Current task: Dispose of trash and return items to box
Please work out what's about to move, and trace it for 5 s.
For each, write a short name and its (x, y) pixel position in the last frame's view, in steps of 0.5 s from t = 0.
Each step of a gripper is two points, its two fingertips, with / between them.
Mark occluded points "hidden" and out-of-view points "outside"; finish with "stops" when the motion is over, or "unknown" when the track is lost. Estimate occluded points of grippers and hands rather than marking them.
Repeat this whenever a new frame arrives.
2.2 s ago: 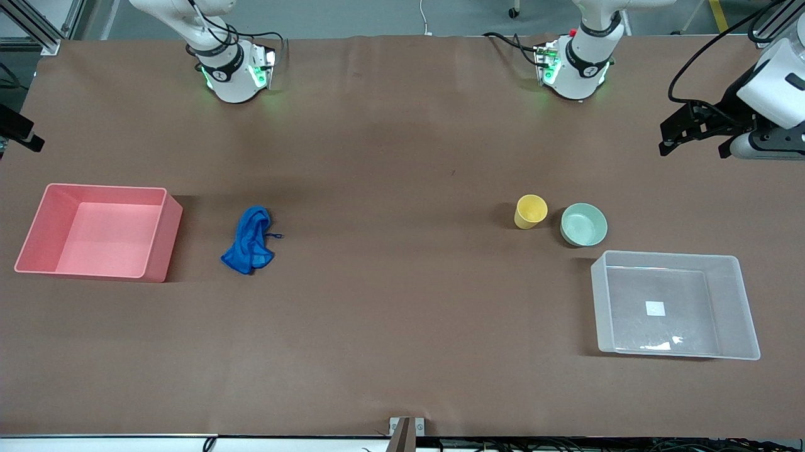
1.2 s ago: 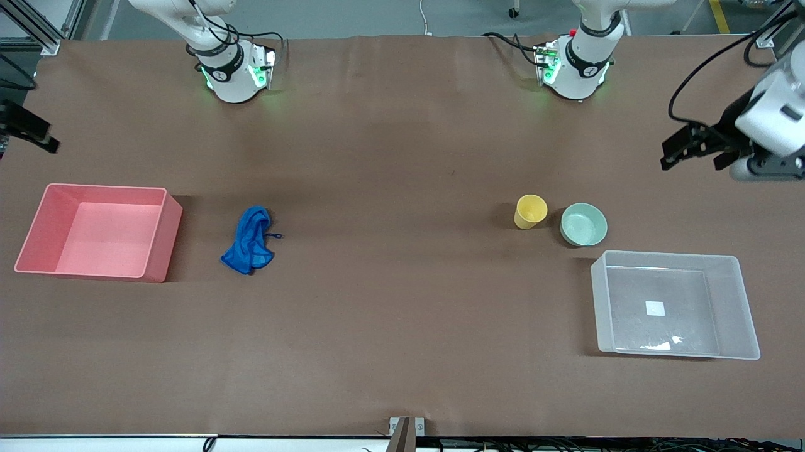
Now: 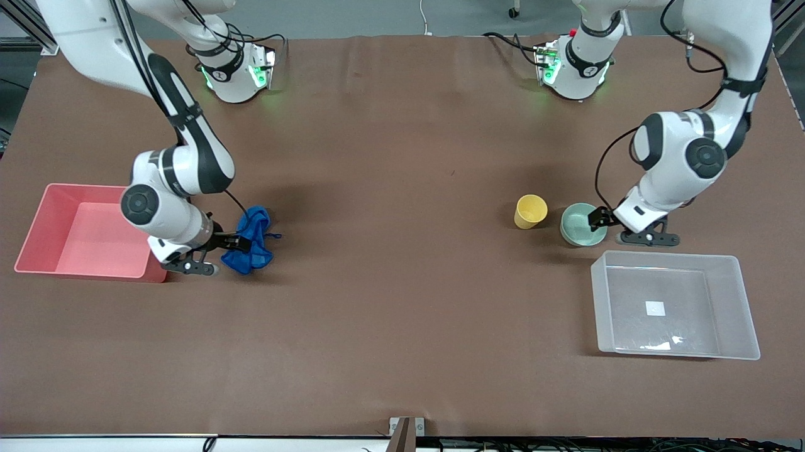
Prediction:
blue cloth: (249, 241) (249, 241) (248, 241) (197, 237) (107, 231) (59, 227) (96, 229) (133, 232) stops
mint green bowl: (584, 225) (584, 225) (584, 225) (601, 235) (633, 254) (652, 270) (646, 283) (640, 295) (638, 299) stops
robot's left gripper: (593, 228)/(627, 231) (589, 225)/(619, 228) (594, 228)/(606, 229) (605, 227)/(607, 227) (655, 228)/(657, 228) (676, 283)/(677, 283) (670, 300)/(671, 300) (660, 298)/(662, 298) (661, 307)/(668, 308) (686, 284)/(724, 289) (649, 189)/(695, 194)
robot's right gripper: (215, 246)/(248, 249) (226, 244)/(255, 246) (240, 243)/(247, 244) (212, 237)/(217, 238) (85, 228)/(91, 228) (41, 238)/(47, 237) (107, 235)/(114, 234) (99, 231)/(129, 228) (46, 222)/(87, 228) outside/(33, 155) outside/(37, 146)

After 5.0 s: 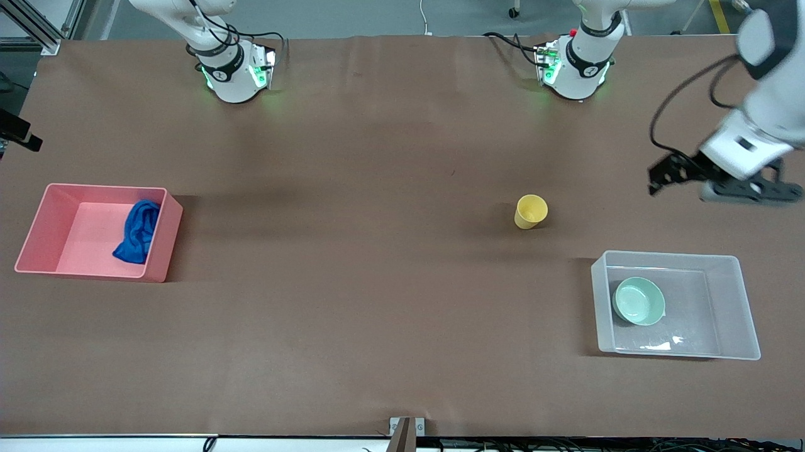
yellow cup: (531, 212) (531, 212) (531, 212) (531, 212) (536, 215) (577, 232) (641, 270) (653, 294) (645, 297) stops
robot's left gripper: (653, 193)/(699, 197) (587, 186)/(627, 191) (531, 204)/(564, 211) (522, 209)/(549, 216) (533, 215)/(538, 216) (586, 234)/(587, 234) (666, 283)/(667, 283) (663, 299)/(665, 300) (657, 300)/(670, 303) (681, 282)/(726, 293) (703, 183)/(757, 189)

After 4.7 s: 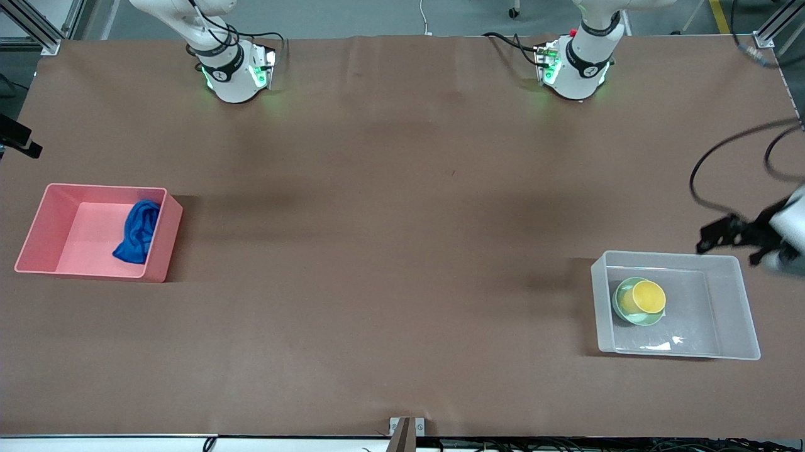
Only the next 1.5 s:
robot's left gripper: (698, 252)/(747, 262) (691, 155)/(746, 160) stops

